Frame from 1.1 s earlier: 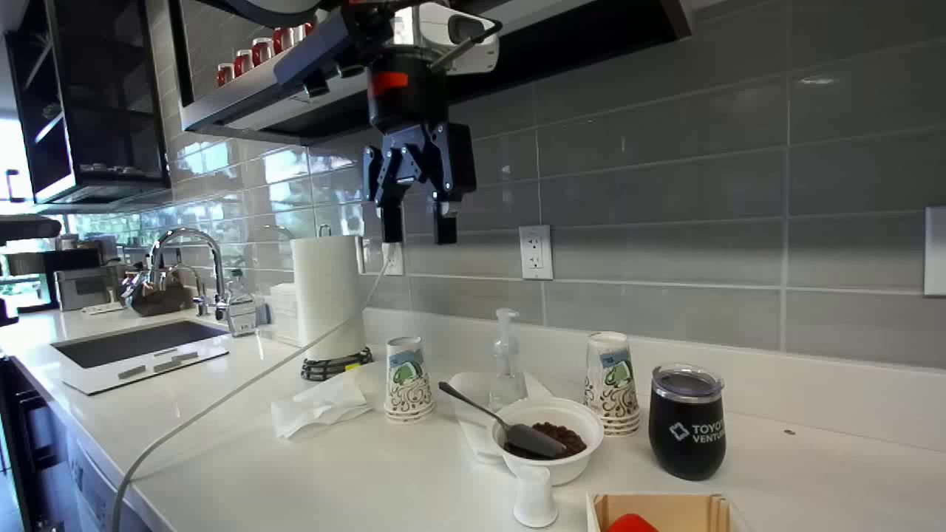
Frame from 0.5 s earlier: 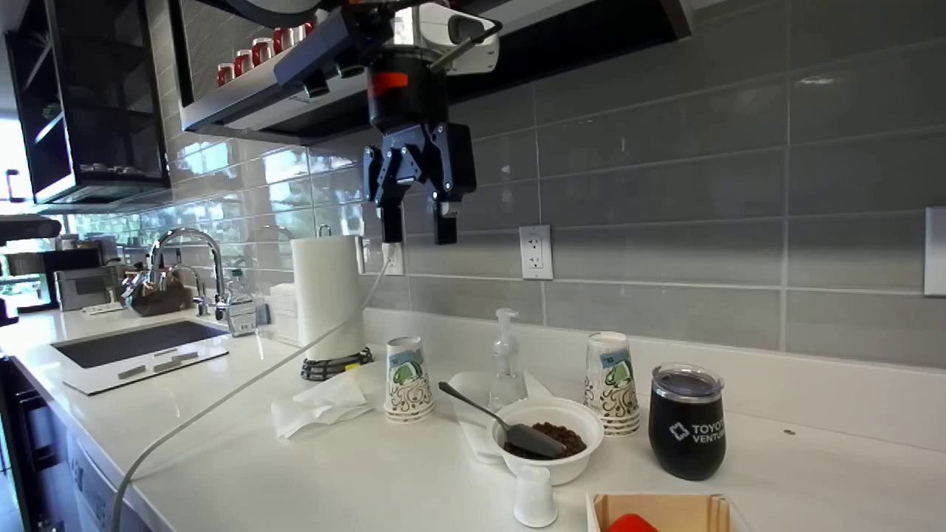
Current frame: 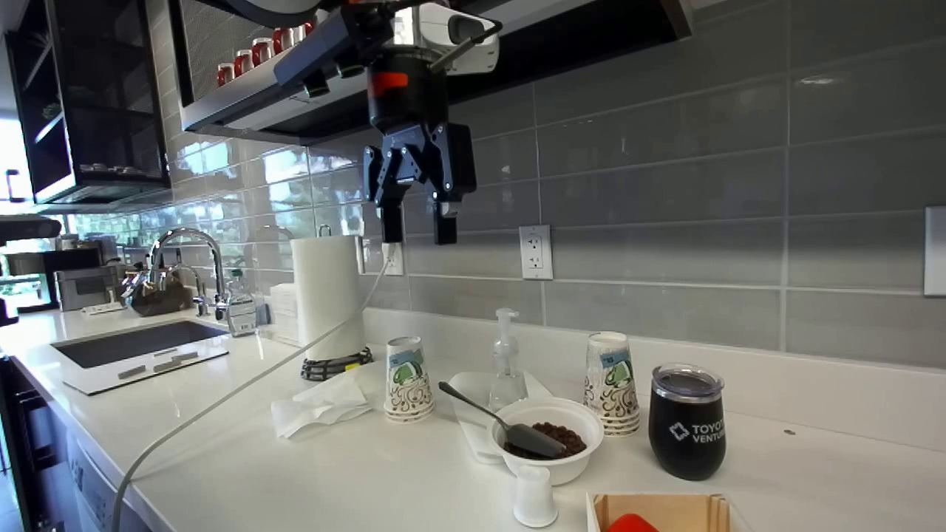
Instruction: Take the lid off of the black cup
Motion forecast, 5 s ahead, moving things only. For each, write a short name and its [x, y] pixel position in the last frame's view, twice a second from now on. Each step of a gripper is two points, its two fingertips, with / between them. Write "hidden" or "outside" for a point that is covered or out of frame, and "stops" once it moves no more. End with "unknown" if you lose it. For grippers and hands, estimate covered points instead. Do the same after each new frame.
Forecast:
gripper: [447, 245]/[397, 244] [448, 247]/[398, 246] [494, 286]/[447, 278] [589, 339]/[537, 321] [667, 354]/[610, 332] [697, 362]/[640, 337] [710, 377]/[653, 352] [718, 391]/[660, 363] stops

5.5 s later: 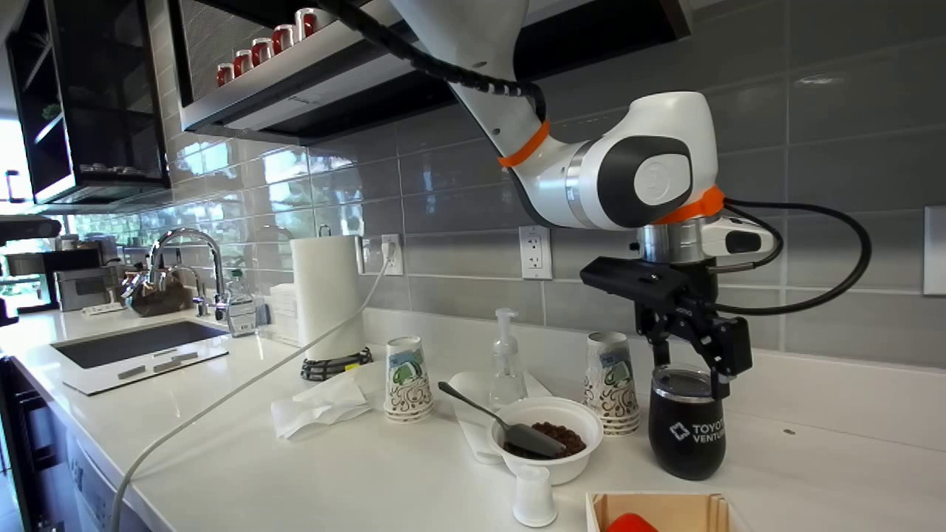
clear plastic lid: [687, 381] [688, 374] [701, 360] [745, 370] [776, 415] [772, 462] [773, 493] [783, 515] [789, 520] stops
gripper: [719, 396]/[666, 370] [718, 391]/[665, 365] [724, 370]/[670, 345] [786, 384]/[722, 353] [837, 448]/[763, 402] [819, 495]/[755, 442] [812, 526]/[754, 469] outside/[769, 500] outside/[775, 486] [848, 504]/[788, 442] [820, 426]/[763, 377]

